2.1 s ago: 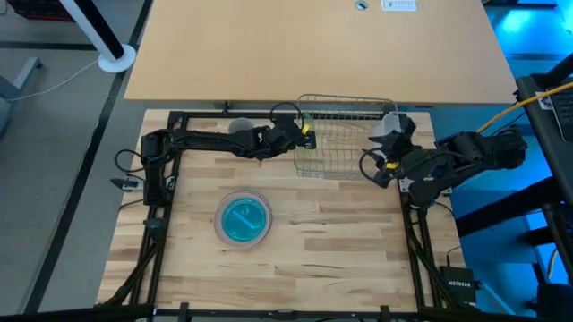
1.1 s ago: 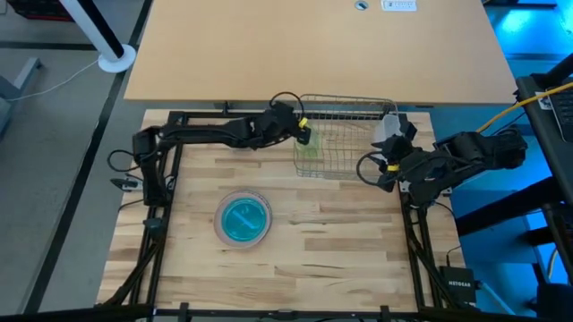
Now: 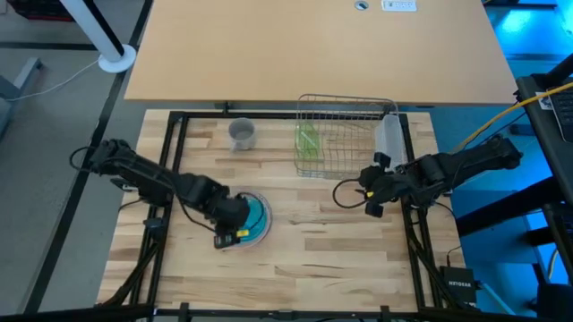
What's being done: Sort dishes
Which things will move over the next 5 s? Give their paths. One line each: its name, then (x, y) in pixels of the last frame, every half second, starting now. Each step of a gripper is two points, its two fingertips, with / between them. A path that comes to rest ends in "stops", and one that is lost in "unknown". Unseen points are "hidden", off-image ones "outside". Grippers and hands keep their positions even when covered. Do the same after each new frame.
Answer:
translucent teal plate: (244, 219) (244, 219) (244, 219) (244, 219) (246, 216) (247, 215) (251, 217) (257, 218) (279, 209) (317, 181) (318, 142)
robot's left gripper: (232, 220)/(233, 227) (222, 226)/(222, 233) (226, 225)/(225, 232) (225, 229)/(224, 236) (232, 225)/(231, 231) (234, 225)/(232, 231) (237, 230)/(237, 230) (251, 239)/(251, 239) (276, 230)/(276, 230) (310, 194)/(310, 194) (311, 142)/(311, 142)
robot's right gripper: (355, 190)/(357, 181) (346, 197)/(347, 187) (342, 197)/(344, 187) (342, 196)/(344, 187) (342, 196)/(344, 187) (342, 196)/(344, 187) (342, 197)/(344, 187) (342, 196)/(344, 186) (344, 185)/(346, 175) (364, 160)/(367, 149) (388, 132)/(394, 122)

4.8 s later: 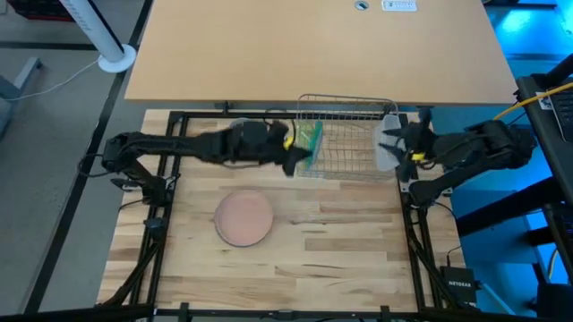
translucent teal plate: (314, 146) (323, 136) (318, 134) (315, 136) (314, 139) stops
robot's left gripper: (311, 154)/(311, 154) (322, 139)/(322, 139) (319, 134)/(319, 134) (316, 135)/(316, 135) (311, 134)/(312, 134) (306, 135)/(309, 136) (301, 144)/(302, 146) (261, 225)/(262, 228) (256, 224)/(260, 234) (257, 231)/(261, 241) (260, 227)/(264, 237)
robot's right gripper: (378, 143)/(383, 132) (394, 129)/(400, 119) (391, 134)/(397, 124) (387, 140)/(392, 130) (386, 140)/(392, 130) (386, 140)/(392, 130) (385, 151)/(389, 141) (362, 181)/(364, 171) (342, 201)/(343, 192) (336, 206)/(337, 196) (336, 206)/(337, 196)

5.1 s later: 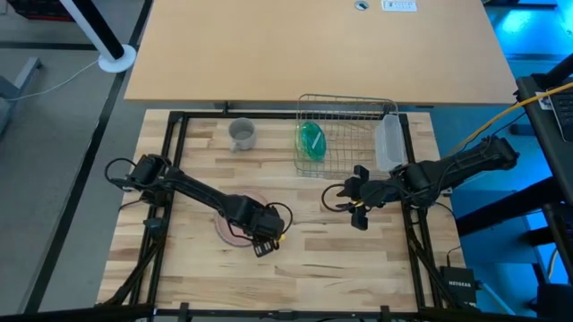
pale pink plate: (244, 217) (243, 215) (245, 214) (247, 214) (250, 215) (282, 208) (315, 168) (322, 146) (327, 130) stops
robot's left gripper: (260, 226)/(264, 237) (260, 229)/(263, 237) (261, 237)/(261, 238) (260, 239)/(260, 239) (261, 236)/(261, 236) (281, 224)/(281, 224) (307, 183)/(307, 183) (324, 139)/(324, 139) (329, 128)/(329, 128) (329, 134)/(329, 134) (327, 135)/(327, 135)
robot's right gripper: (336, 206)/(337, 196) (336, 206)/(337, 196) (336, 206)/(337, 196) (336, 206)/(337, 196) (336, 206)/(337, 196) (338, 194)/(338, 183) (366, 151)/(368, 139) (376, 140)/(380, 128) (376, 143)/(380, 132) (376, 144)/(380, 133) (377, 147)/(381, 137)

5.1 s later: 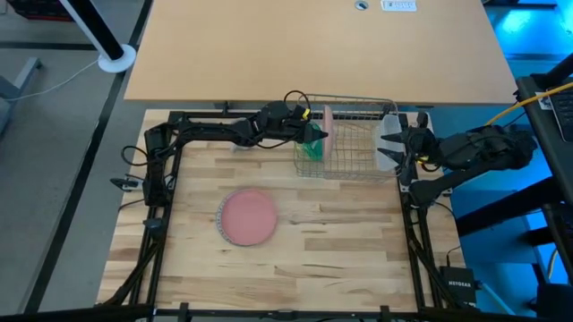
pale pink plate: (328, 133) (318, 124) (314, 128) (315, 138) stops
robot's left gripper: (326, 135)/(327, 135) (319, 129)/(321, 130) (316, 143)/(318, 143) (311, 149)/(313, 149) (304, 137)/(307, 135) (299, 131)/(301, 129) (294, 125)/(296, 124) (288, 166)/(288, 168) (266, 223)/(267, 227) (254, 236)/(256, 240) (249, 245)/(250, 250)
robot's right gripper: (378, 149)/(381, 138) (378, 152)/(382, 141) (379, 153)/(382, 143) (379, 153)/(382, 143) (380, 156)/(383, 146) (381, 157)/(383, 146) (381, 157)/(384, 147) (379, 164)/(382, 154) (359, 190)/(359, 180) (344, 199)/(345, 190) (337, 204)/(339, 194)

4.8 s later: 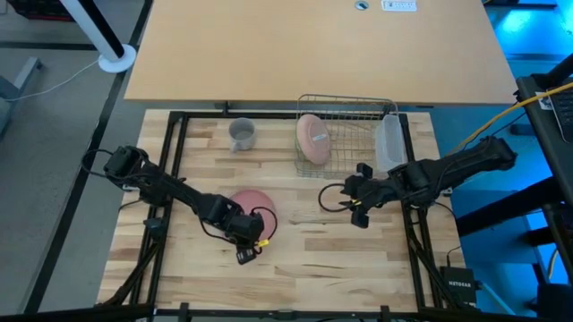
dark pink plate: (249, 216) (249, 216) (249, 216) (248, 216) (247, 214) (254, 220) (272, 218) (307, 200) (327, 162) (336, 141) (334, 137)
robot's left gripper: (251, 243)/(253, 247) (250, 244)/(251, 249) (248, 242)/(248, 247) (247, 243)/(247, 248) (250, 237)/(250, 241) (251, 245)/(252, 245) (271, 243)/(271, 243) (306, 217)/(306, 217) (321, 155)/(321, 155) (332, 141)/(332, 141) (333, 129)/(333, 129)
robot's right gripper: (339, 203)/(340, 194) (337, 204)/(339, 194) (337, 204)/(339, 194) (337, 204)/(339, 194) (336, 204)/(337, 194) (335, 204)/(336, 194) (333, 199)/(334, 188) (361, 149)/(364, 137) (401, 122)/(405, 111) (395, 132)/(400, 121) (385, 139)/(390, 128)

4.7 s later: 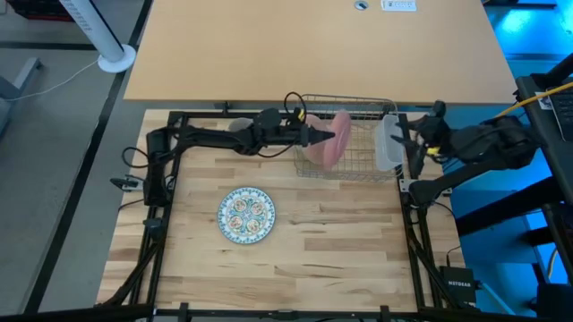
dark pink plate: (337, 140) (332, 136) (328, 134) (327, 134) (325, 133) (323, 133) (321, 139) (321, 134) (320, 136) stops
robot's left gripper: (334, 135)/(334, 135) (330, 123)/(330, 123) (328, 130)/(329, 130) (328, 132)/(329, 133) (326, 131)/(327, 131) (322, 129)/(323, 127) (318, 124)/(319, 121) (316, 117)/(316, 114) (317, 124)/(318, 122) (311, 121)/(312, 120) (306, 122)/(307, 121)
robot's right gripper: (390, 136)/(395, 125) (384, 141)/(389, 130) (384, 142)/(388, 132) (383, 143)/(388, 133) (384, 145)/(388, 135) (384, 147)/(389, 137) (384, 151)/(387, 141) (384, 151)/(387, 141) (384, 151)/(387, 140) (383, 159)/(386, 148) (385, 160)/(388, 149)

